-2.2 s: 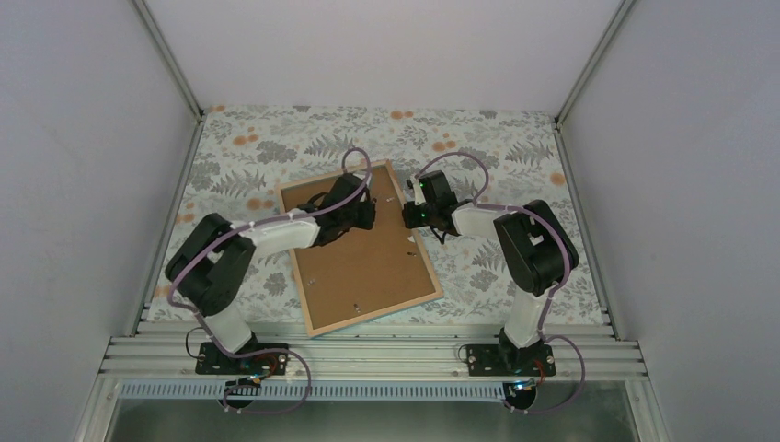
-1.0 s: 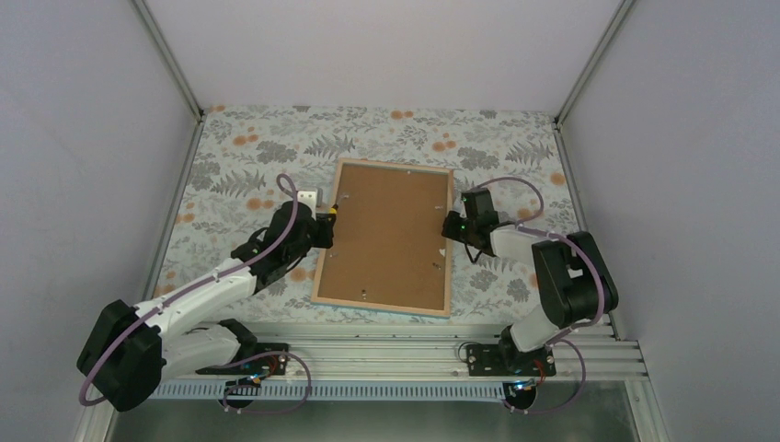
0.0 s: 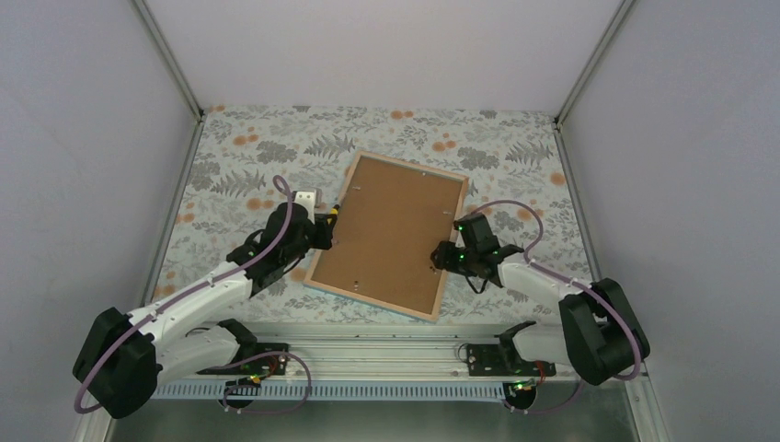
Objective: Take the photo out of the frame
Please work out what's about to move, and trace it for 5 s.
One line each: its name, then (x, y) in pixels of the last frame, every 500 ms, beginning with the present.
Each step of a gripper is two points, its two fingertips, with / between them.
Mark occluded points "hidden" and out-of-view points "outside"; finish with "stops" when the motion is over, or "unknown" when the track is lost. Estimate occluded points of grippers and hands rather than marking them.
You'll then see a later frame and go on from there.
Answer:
turquoise wooden picture frame: (392, 231) (362, 232) (351, 229) (350, 228) (350, 228) (347, 227) (345, 225) stops
brown backing board: (392, 231) (362, 232) (351, 229) (350, 228) (350, 228) (347, 227) (345, 225) stops
yellow-handled screwdriver: (334, 211) (332, 215) (328, 216) (331, 219) (335, 222) (339, 226) (347, 227) (363, 229) (388, 232) (399, 232) (405, 230)
robot's left gripper: (329, 216)/(334, 216) (329, 217)/(333, 218) (324, 219)/(330, 219) (327, 222)/(332, 222) (333, 225)/(337, 226) (337, 227)/(341, 228) (342, 229)/(346, 230) (365, 232)/(370, 233) (391, 233)/(395, 234) (403, 234)/(408, 235) (407, 233)/(411, 235)
robot's right gripper: (431, 256)/(447, 260) (387, 277)/(405, 278) (374, 259)/(395, 257) (408, 192)/(427, 190) (405, 186)/(420, 182) (413, 192)/(420, 190) (424, 205)/(429, 204) (432, 224)/(435, 225) (433, 231)/(436, 231) stops

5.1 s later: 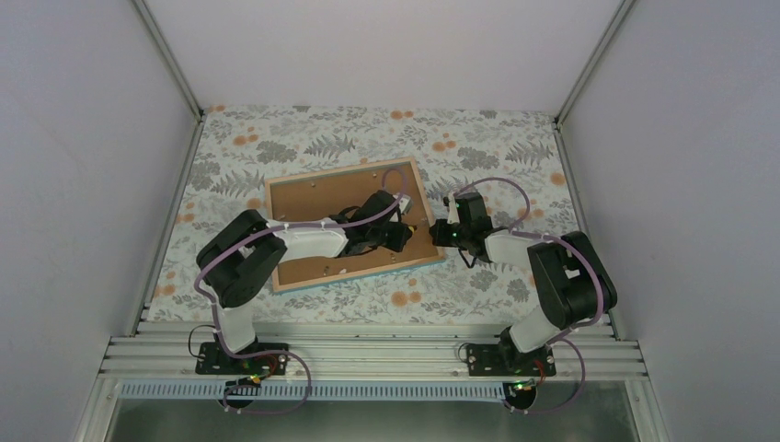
turquoise wooden picture frame: (350, 221) (350, 221) (350, 221) (350, 221) (350, 221) (355, 217) (367, 209) stops
brown backing board: (350, 221) (350, 221) (350, 221) (350, 221) (350, 221) (355, 217) (367, 209) stops
yellow-handled screwdriver: (406, 230) (406, 227) (406, 227) (401, 226) (381, 220) (331, 214) (266, 214) (243, 227) (238, 230) (242, 233) (244, 234)
robot's left gripper: (407, 233)/(411, 235) (406, 230)/(411, 231) (405, 229)/(410, 230) (401, 228)/(405, 229) (381, 223)/(386, 223) (320, 212)/(325, 211) (265, 216)/(269, 214) (236, 225)/(239, 221) (231, 225)/(234, 221) (227, 236)/(237, 224) (240, 230)/(259, 215)
robot's right gripper: (431, 230)/(433, 230) (431, 230)/(433, 230) (431, 230)/(433, 230) (431, 230)/(433, 230) (432, 229)/(434, 229) (442, 230)/(444, 230) (445, 228)/(449, 229) stops

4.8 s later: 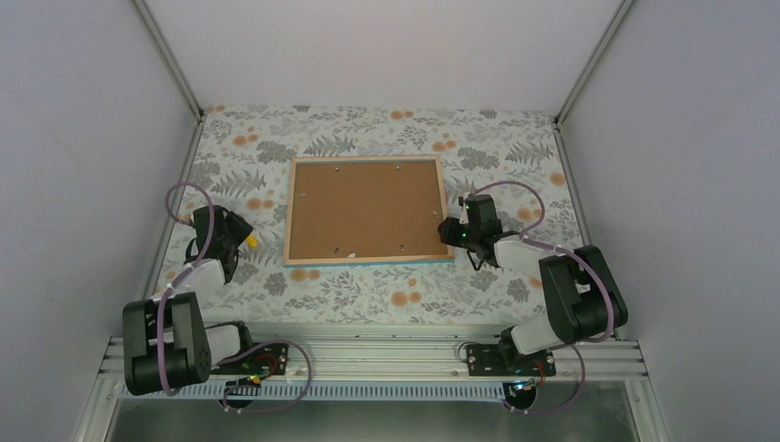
turquoise wooden picture frame: (367, 209) (371, 208) (376, 208) (397, 206) (407, 205) (406, 207) (403, 211) (398, 206) stops
brown backing board: (367, 209) (371, 208) (376, 208) (397, 206) (407, 205) (406, 207) (403, 211) (398, 206) stops
robot's left gripper: (226, 233)/(241, 217) (264, 229)/(285, 217) (290, 236)/(310, 230) (327, 244)/(346, 243) (330, 245)/(349, 243) (336, 245)/(344, 244) (324, 234)/(329, 234) (316, 225)/(321, 225) (314, 222)/(319, 222) stops
robot's right gripper: (440, 227)/(452, 230) (428, 233)/(448, 235) (405, 252)/(430, 248) (400, 252)/(426, 247) (400, 254)/(429, 247) (395, 264)/(424, 252) (372, 278)/(400, 254) (374, 280)/(396, 250) (386, 270)/(399, 245) (388, 260)/(396, 244) (394, 251)/(396, 247)

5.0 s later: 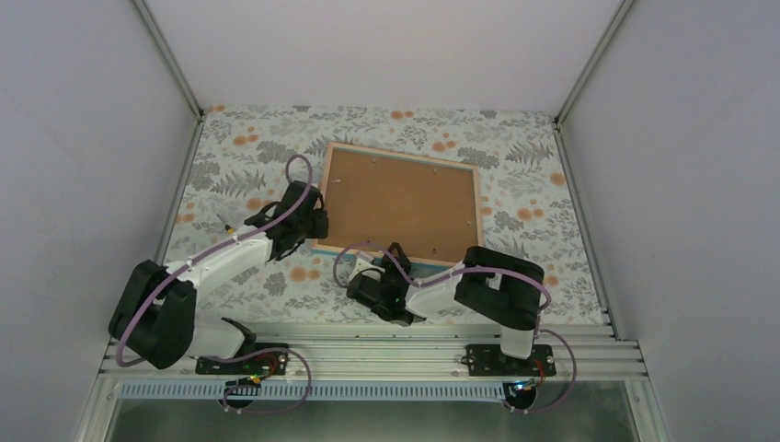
turquoise wooden picture frame: (401, 204) (403, 198) (391, 185) (353, 166) (327, 173) (338, 170) (377, 185) (400, 216) (402, 223) stops
sunflower photo with white border: hidden hidden hidden hidden (321, 176) (338, 171) (377, 186) (400, 217) (402, 223) stops
brown backing board: (401, 204) (403, 198) (391, 185) (353, 166) hidden hidden hidden hidden hidden hidden hidden
robot's left gripper: (315, 218)/(321, 218) (293, 195)/(311, 193) (267, 191)/(292, 185) (248, 195)/(277, 187) (242, 198)/(273, 188) (242, 200)/(274, 190) (253, 201)/(286, 192) (271, 206)/(304, 198) (284, 208)/(316, 202) (298, 213)/(329, 211) (318, 218)/(346, 219)
robot's right gripper: (394, 251)/(396, 247) (396, 238)/(398, 234) (389, 218)/(392, 214) (366, 199)/(370, 194) (354, 203)/(359, 198) (371, 188)/(376, 185) (421, 190)/(424, 190) (445, 220)/(446, 223) (451, 231)/(452, 235) (460, 227)/(469, 236) (465, 229)/(479, 237)

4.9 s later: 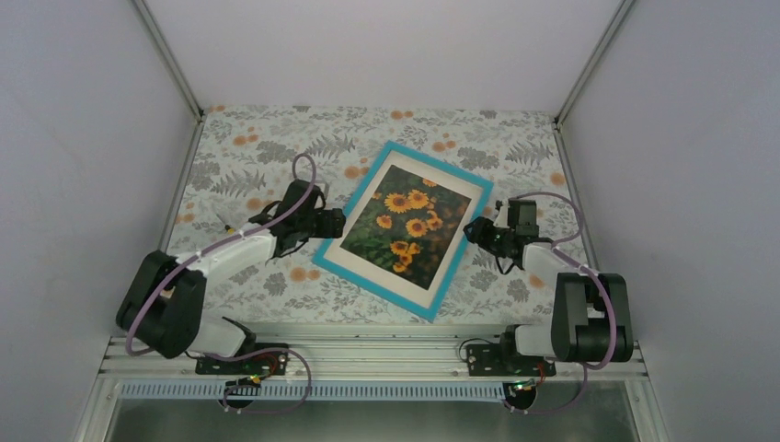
turquoise wooden picture frame: (406, 225) (407, 225) (410, 227) (412, 229) (416, 231) (417, 232) (417, 233) (415, 225) (387, 208) (336, 200) (305, 199)
robot's left gripper: (316, 218)/(345, 219) (329, 223)/(354, 226) (341, 231)/(358, 234) (348, 253)/(366, 257) (342, 241)/(365, 244) (346, 243)/(361, 246) (350, 242)/(357, 243) (349, 235)/(356, 236) (317, 220)/(324, 221) (262, 215)/(269, 215) (237, 214)/(244, 215)
robot's right gripper: (465, 228)/(479, 236) (459, 228)/(474, 235) (463, 228)/(474, 233) (463, 219)/(476, 223) (467, 219)/(482, 223) (470, 229)/(480, 232) (474, 231)/(477, 231) (474, 226)/(478, 227) (444, 205)/(448, 206) (385, 193)/(388, 193) (357, 195)/(364, 196)

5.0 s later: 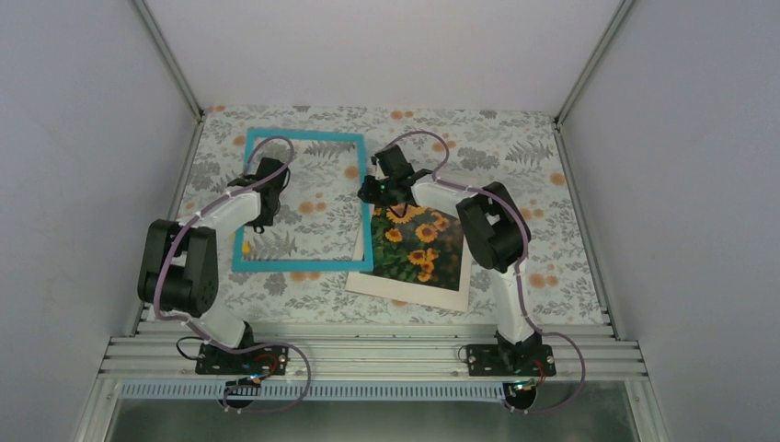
turquoise wooden picture frame: (305, 199) (285, 184) (272, 180) (268, 183) stops
robot's left gripper: (237, 215)/(244, 215) (227, 204)/(234, 204) (212, 206)/(219, 206) (201, 208)/(220, 206) (231, 188)/(260, 184) (292, 192)/(323, 191) (329, 246)/(358, 247) (342, 253)/(369, 255) (346, 256)/(374, 258) (348, 256)/(376, 257) (343, 260)/(373, 263)
robot's right gripper: (358, 195)/(364, 196) (352, 206)/(364, 207) (377, 221)/(390, 222) (388, 224)/(403, 224) (417, 225)/(438, 227) (443, 228)/(470, 235) (444, 236)/(473, 246) (441, 236)/(469, 245) (435, 228)/(463, 237) (436, 227)/(464, 235) (441, 225)/(471, 233)

